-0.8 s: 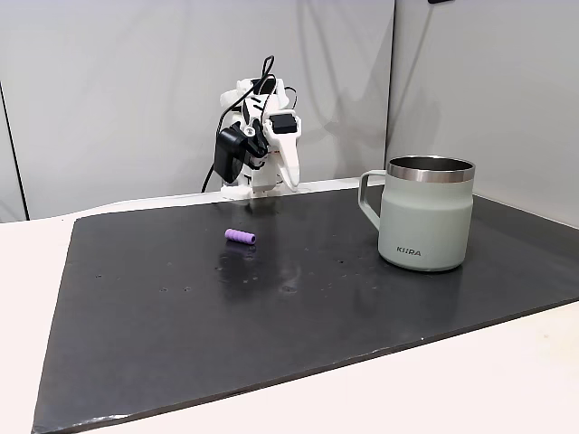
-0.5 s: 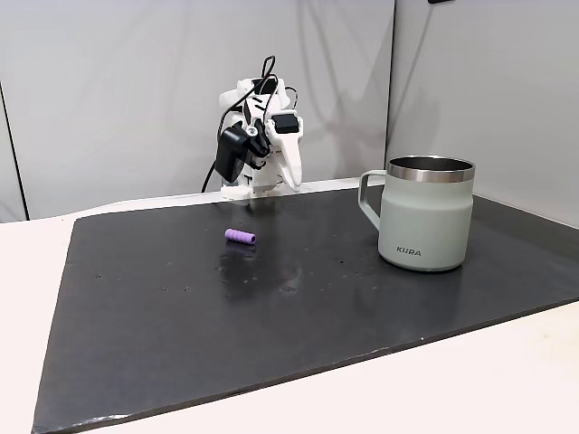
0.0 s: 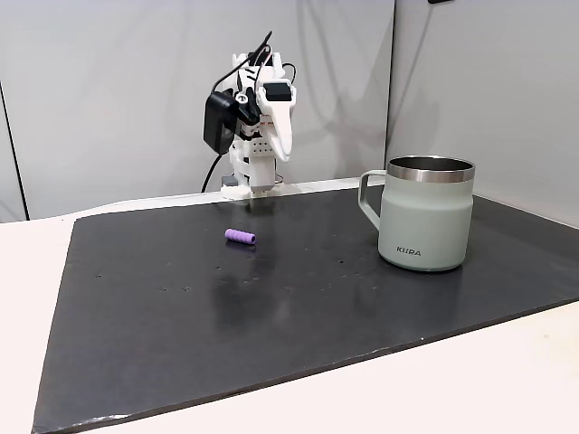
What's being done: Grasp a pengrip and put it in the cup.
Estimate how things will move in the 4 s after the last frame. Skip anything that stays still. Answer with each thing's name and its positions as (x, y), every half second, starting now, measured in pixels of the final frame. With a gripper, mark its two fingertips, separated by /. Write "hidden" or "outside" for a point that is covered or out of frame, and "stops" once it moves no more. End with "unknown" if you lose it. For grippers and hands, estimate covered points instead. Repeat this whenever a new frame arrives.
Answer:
purple pengrip: (241, 236) (241, 236) (241, 236) (241, 236) (242, 235) (251, 219) (282, 155) (366, 119) (417, 137)
white robot gripper: (288, 155)/(286, 161) (267, 172)/(270, 173) (247, 189)/(254, 186) (240, 216)/(251, 207) (239, 239)/(250, 226) (245, 220)/(253, 216) (278, 155)/(282, 153) (366, 117)/(360, 118) (418, 135)/(408, 137)

